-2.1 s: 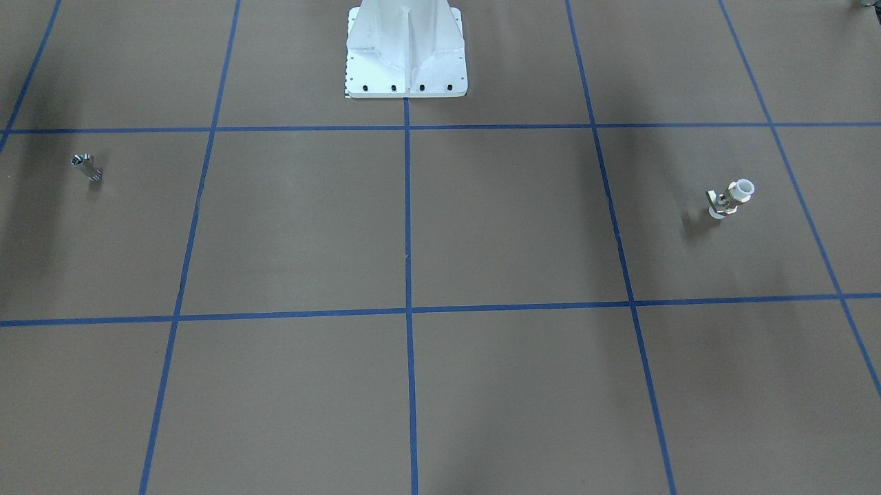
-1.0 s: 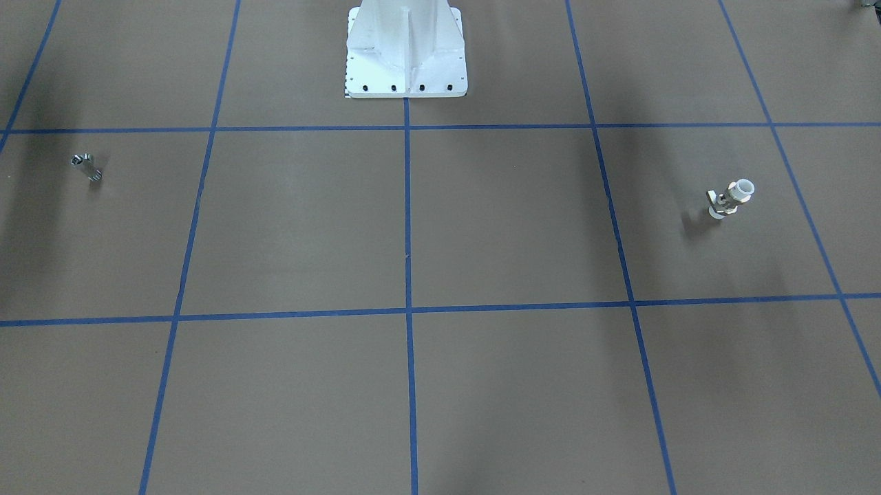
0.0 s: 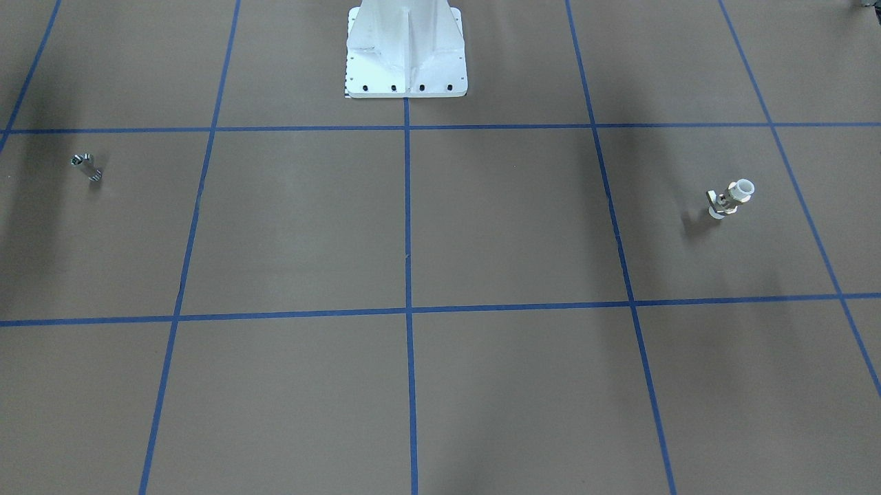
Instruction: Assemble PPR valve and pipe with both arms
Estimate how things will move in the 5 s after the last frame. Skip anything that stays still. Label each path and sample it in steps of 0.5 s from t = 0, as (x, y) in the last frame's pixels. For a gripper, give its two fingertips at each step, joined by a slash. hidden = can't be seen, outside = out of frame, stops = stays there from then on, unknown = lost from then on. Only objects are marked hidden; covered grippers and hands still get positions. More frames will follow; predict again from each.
robot's left gripper: outside outside/(837, 176) (803, 190)/(760, 191) (772, 192)/(729, 193) (756, 184)/(715, 186) (750, 184)/(717, 185) (751, 184)/(717, 185) (752, 185)/(718, 186) (757, 186)/(723, 188) (749, 189)/(730, 189) (744, 185)/(727, 186)

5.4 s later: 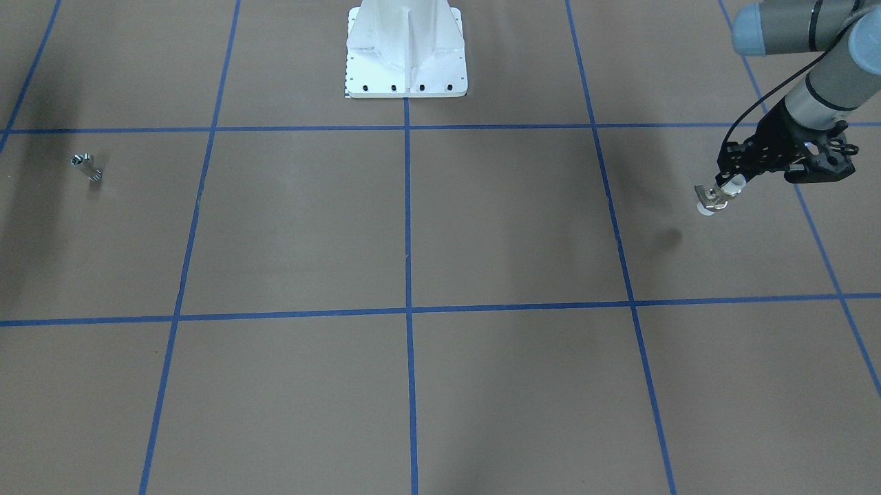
white PPR valve: (720, 194) (585, 192) (458, 191) (441, 193) (423, 194) (406, 195) stops
robot's left gripper: (718, 178)/(699, 179) (577, 175)/(558, 175) (472, 178)/(453, 180) (432, 184)/(413, 187) (419, 187)/(400, 190) (418, 186)/(400, 189) (417, 184)/(398, 187) (416, 183)/(398, 186) (416, 183)/(397, 186) (425, 183)/(386, 188) (453, 175)/(407, 179)

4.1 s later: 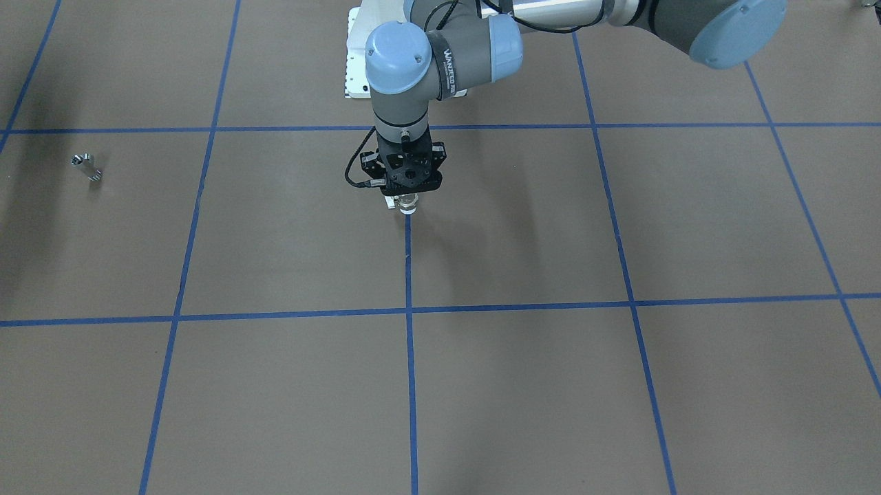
small metal pipe fitting: (87, 168) (87, 168) (87, 168) (87, 168) (87, 168) (87, 168) (87, 168) (87, 168) (87, 168) (88, 168) (111, 176)
robot's left gripper: (416, 184)/(396, 187) (427, 181)/(383, 187) (468, 171)/(422, 175) (529, 151)/(483, 152) (600, 135)/(551, 136) (620, 134)/(570, 136) stops
robot's right gripper: outside outside outside (28, 169)/outside (74, 168)/(26, 176) (105, 162)/(57, 168) (107, 158)/(59, 163) (106, 160)/(58, 164) (105, 163)/(62, 166) (94, 167)/(78, 168) (104, 167)/(89, 168)

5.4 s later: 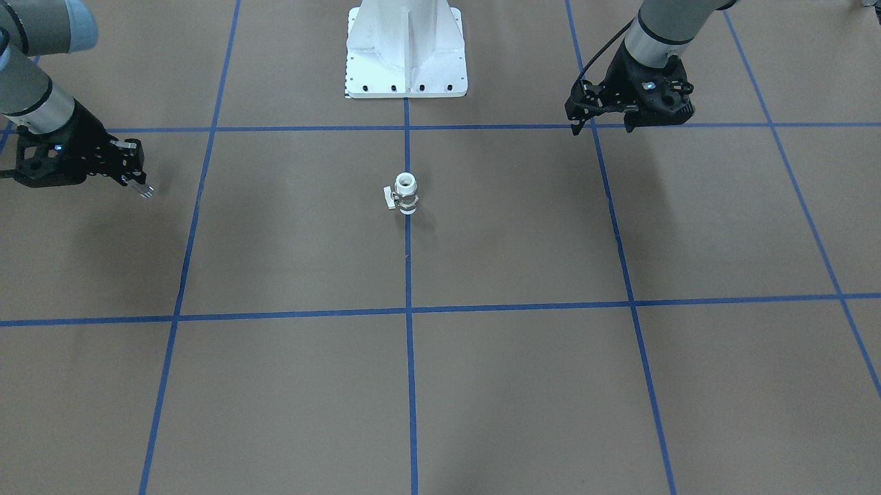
small metal pipe fitting: (138, 184) (256, 186) (367, 187) (380, 182) (394, 178) (406, 173) stops
robot's left gripper: (625, 130)/(576, 132) (635, 139)/(587, 144) (665, 153)/(616, 158) (680, 158)/(629, 160) stops
robot's right gripper: (140, 182)/(125, 183) (258, 195)/(242, 194) (379, 188)/(363, 186) (410, 188)/(394, 185) (414, 180)/(398, 178) (415, 174)/(399, 172) stops

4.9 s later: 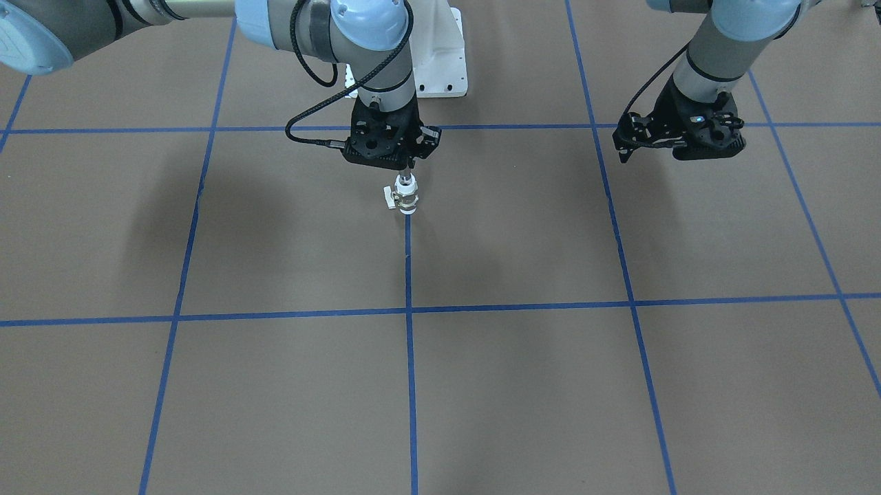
robot's left gripper: (674, 156)/(624, 160) (674, 156)/(623, 160) (673, 156)/(623, 160) (673, 156)/(622, 160) (673, 156)/(622, 159) (673, 156)/(622, 159) (672, 154)/(622, 158) (692, 150)/(639, 149) (810, 157)/(752, 148) outside/(876, 157) outside
robot's right gripper: (414, 169)/(398, 166) (412, 172)/(397, 169) (411, 174)/(396, 171) (411, 177)/(396, 174) (412, 178)/(397, 175) (416, 180)/(395, 176) (430, 177)/(380, 169) (366, 166)/(312, 161) (193, 181)/(134, 179) outside outside

